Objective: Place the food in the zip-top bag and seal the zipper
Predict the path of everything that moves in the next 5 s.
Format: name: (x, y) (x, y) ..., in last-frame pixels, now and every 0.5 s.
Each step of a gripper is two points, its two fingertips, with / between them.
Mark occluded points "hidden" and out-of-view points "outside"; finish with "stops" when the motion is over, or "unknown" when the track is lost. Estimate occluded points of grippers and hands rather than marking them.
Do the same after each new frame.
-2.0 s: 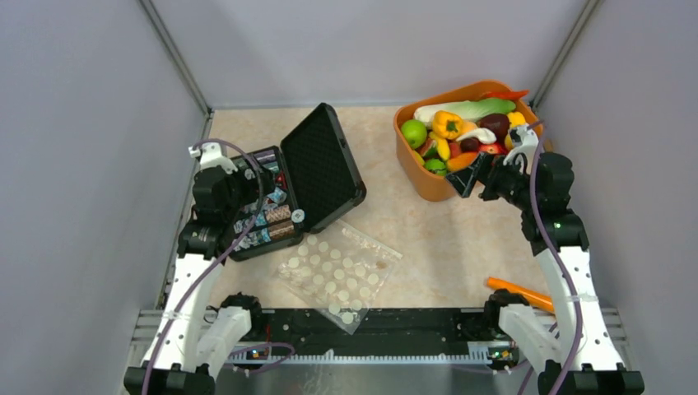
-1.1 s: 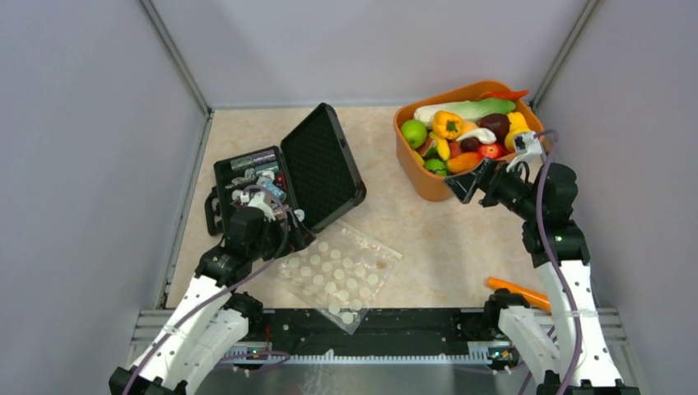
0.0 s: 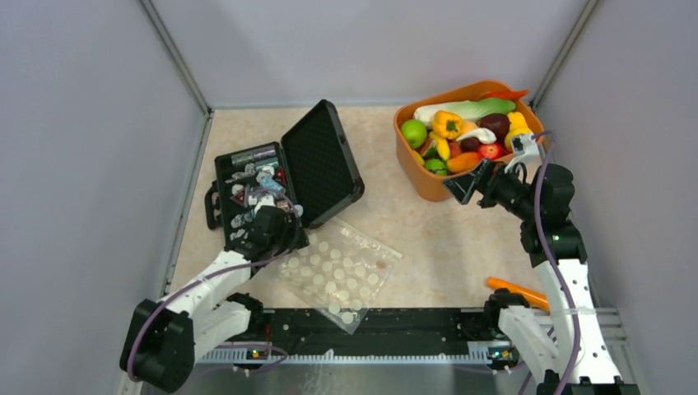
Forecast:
open black poker chip case: (289, 182) (285, 159) (284, 153) stops
clear zip-top bag with white dots: (336, 273) (336, 273) (336, 273) (336, 273) (335, 272) (332, 267) (331, 261) (332, 259) (332, 259) (327, 262) (323, 262)
robot's left gripper: (278, 247)/(306, 237) (282, 221)/(308, 210) (291, 200)/(315, 194) (284, 208)/(308, 202) (286, 214)/(310, 208) (293, 218)/(316, 213) (302, 211)/(322, 205) (304, 208)/(324, 204) (321, 222)/(341, 214) (330, 226)/(350, 217) (333, 226)/(354, 218)
robot's right gripper: (444, 180)/(467, 179) (435, 190)/(455, 187) (388, 232)/(399, 224) (377, 246)/(386, 240) (378, 246)/(382, 243) (377, 244)/(378, 244) (373, 242)/(374, 242) (378, 246)/(378, 246) (376, 245)/(376, 244) (366, 247)/(366, 246) (365, 244)/(366, 243)

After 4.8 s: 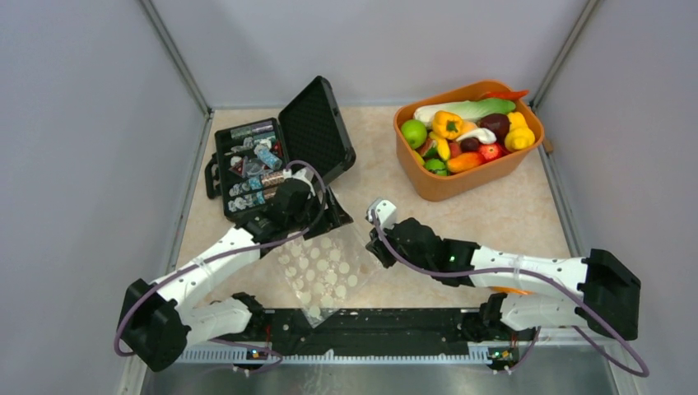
clear zip-top bag with white dots: (324, 262) (322, 263) (320, 267) (319, 266) (323, 260) (326, 252) (327, 245) stops
robot's left gripper: (330, 228)/(351, 220) (338, 222)/(352, 218) (339, 224)/(350, 221) (343, 225)/(348, 224) (347, 225)/(347, 225) (348, 216)/(348, 216) (349, 217)/(349, 217) (347, 220)/(347, 220) (346, 221)/(346, 221) (338, 221)/(352, 224) (341, 232)/(358, 235)
robot's right gripper: (366, 245)/(367, 245) (365, 243)/(365, 242) (363, 243)/(363, 243) (360, 240)/(361, 239) (354, 248)/(366, 235) (363, 227)/(379, 218) (359, 224)/(373, 220) (355, 223)/(363, 221) (351, 222)/(356, 221) (354, 222)/(354, 221) (356, 219)/(357, 219)

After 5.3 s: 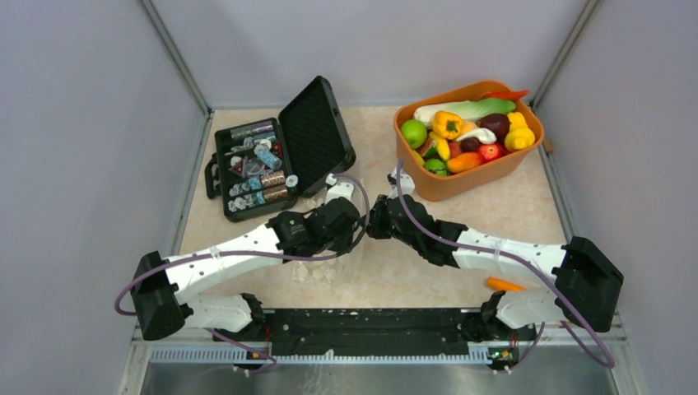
clear zip-top bag with white dots: (324, 240) (327, 238) (325, 231) (323, 224) stops
white garlic bulb: (478, 135) (478, 135) (478, 135) (478, 135) (478, 135) (478, 135) (477, 132) (476, 128) (478, 120) (459, 127) (411, 163)
robot's left gripper: (338, 237)/(351, 239) (344, 231)/(344, 231) (340, 214)/(340, 214) (337, 214)/(337, 214) (346, 216)/(346, 216) (349, 218)/(349, 218) stops
robot's right gripper: (360, 219)/(360, 219) (360, 221)/(361, 221) (371, 225)/(372, 225) (378, 208)/(396, 201) (487, 134)/(503, 145) (484, 132)/(493, 145) (481, 131)/(487, 141) (482, 133)/(485, 138) (487, 130)/(487, 130) (480, 123)/(480, 123) (418, 174)/(418, 174)

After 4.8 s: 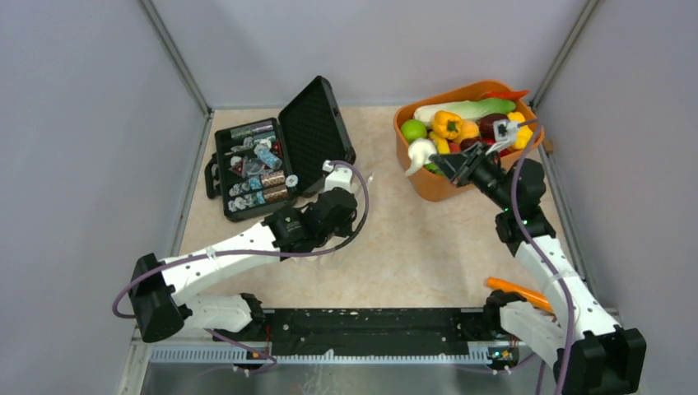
clear zip-top bag with white dots: (326, 220) (332, 225) (335, 226) (341, 225) (340, 225) (341, 223) (342, 222) (331, 213) (333, 218) (338, 222) (341, 224)
white garlic bulb: (420, 154) (393, 182) (379, 198) (370, 212) (362, 215) (353, 218) (344, 221) (344, 219) hidden hidden hidden
robot's left gripper: (350, 218)/(350, 218) (358, 219)/(358, 219) (359, 219)/(359, 219) (355, 213)/(355, 213) (352, 210)/(352, 210) (356, 206)/(356, 206) (354, 205)/(354, 205) (347, 198)/(347, 198) (347, 204)/(347, 204) (350, 211)/(350, 211) (351, 213)/(351, 213)
robot's right gripper: (432, 155)/(432, 155) (403, 185)/(403, 185) (388, 196)/(388, 196) (382, 210)/(383, 210) (377, 206)/(377, 205) (379, 208)/(383, 207) (379, 204)/(389, 202) (459, 146)/(473, 151) (468, 135)/(485, 142) (465, 137)/(482, 142) (462, 139)/(477, 143)

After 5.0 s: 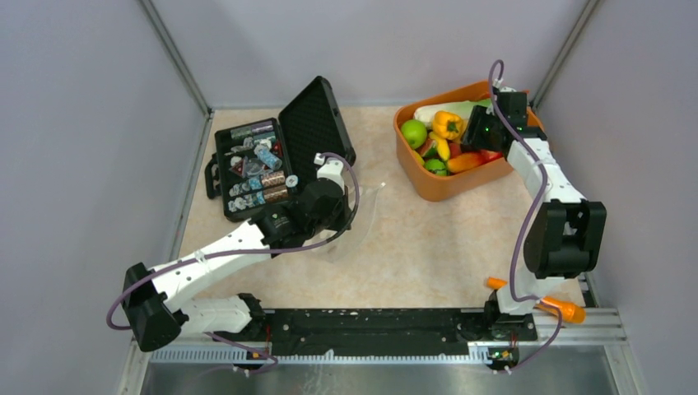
small dark purple fig: (470, 144) (470, 144) (466, 145) (427, 174) (382, 215) hidden hidden (341, 226) stops
robot's left gripper: (351, 213)/(351, 213) (350, 214)/(350, 214) (350, 214)/(350, 214) (351, 213)/(351, 213) (357, 214)/(357, 214) (362, 215)/(362, 215) (364, 213)/(364, 213) (351, 199)/(351, 199) (352, 205)/(352, 205) stops
robot's right gripper: (462, 139)/(477, 143) (464, 141)/(477, 144) (474, 130)/(488, 133) (413, 165)/(422, 163) (367, 216)/(374, 212) (372, 211)/(382, 211) (367, 211)/(383, 210) (384, 193)/(401, 191) (468, 142)/(490, 150) (454, 157)/(477, 159) (454, 162)/(476, 160)

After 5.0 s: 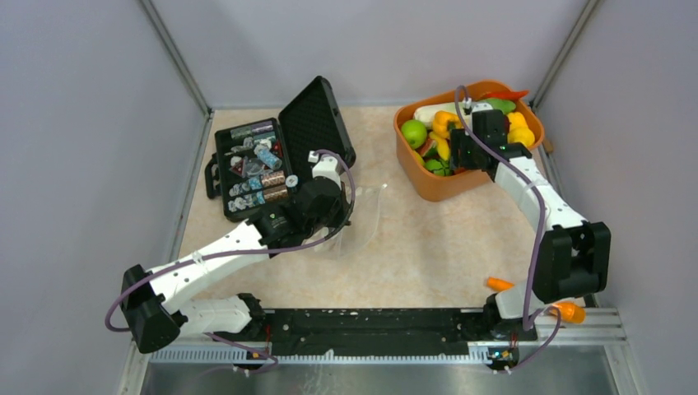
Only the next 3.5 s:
orange-red mango: hidden hidden hidden (454, 151) (436, 152) (411, 173) (386, 194) (366, 206)
robot's right gripper: (454, 162)/(476, 160) (455, 162)/(470, 161) (463, 146)/(478, 147) (455, 141)/(468, 143) (440, 147)/(450, 146) (395, 196)/(400, 188) (367, 222)/(373, 211) (360, 209)/(370, 198)

